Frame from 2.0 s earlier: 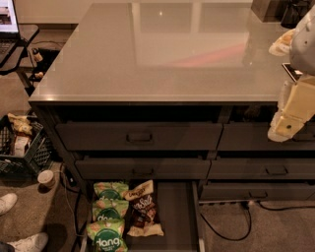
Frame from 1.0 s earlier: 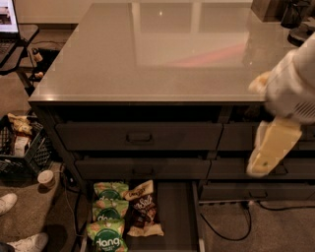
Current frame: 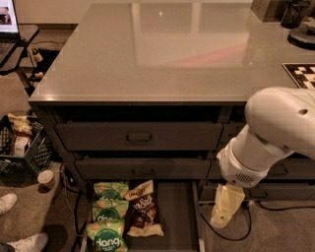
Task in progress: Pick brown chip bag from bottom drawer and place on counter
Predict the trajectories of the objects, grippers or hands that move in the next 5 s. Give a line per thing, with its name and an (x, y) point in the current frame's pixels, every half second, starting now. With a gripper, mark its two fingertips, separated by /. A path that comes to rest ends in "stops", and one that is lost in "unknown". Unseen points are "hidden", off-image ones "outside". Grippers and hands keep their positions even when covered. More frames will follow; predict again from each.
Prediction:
robot gripper: (217, 224)/(219, 157) (214, 227)/(217, 159) (199, 229)/(207, 168) (183, 229)/(197, 177) (177, 227)/(194, 180) (171, 226)/(191, 183) (165, 224)/(187, 187) (164, 224)/(186, 189) (158, 224)/(182, 193) (155, 222)/(179, 193) (149, 220)/(174, 194)

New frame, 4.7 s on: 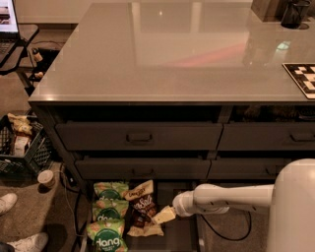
brown chip bag: (144, 210) (144, 210) (144, 210) (144, 210) (144, 210) (144, 210) (144, 210) (144, 210) (145, 209) (146, 209) (153, 208)
robot gripper: (154, 221)/(178, 193) (147, 220)/(172, 194) (139, 218)/(167, 194) (137, 217)/(165, 194) (135, 217)/(163, 195) (135, 217)/(162, 197) (135, 218)/(159, 200) (137, 218)/(153, 204) (140, 216)/(149, 207) (144, 214)/(149, 209) (152, 212)/(156, 208)

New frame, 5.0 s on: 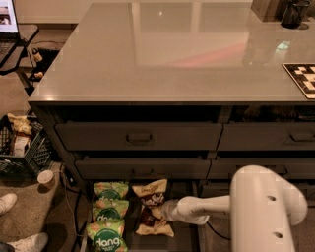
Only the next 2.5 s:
brown chip bag: (153, 208) (165, 210) (178, 213) (185, 214) (185, 212) (183, 210)
robot gripper: (152, 212)/(156, 208) (163, 213)/(166, 208) (176, 215)/(179, 210) (182, 216)/(185, 211) stops

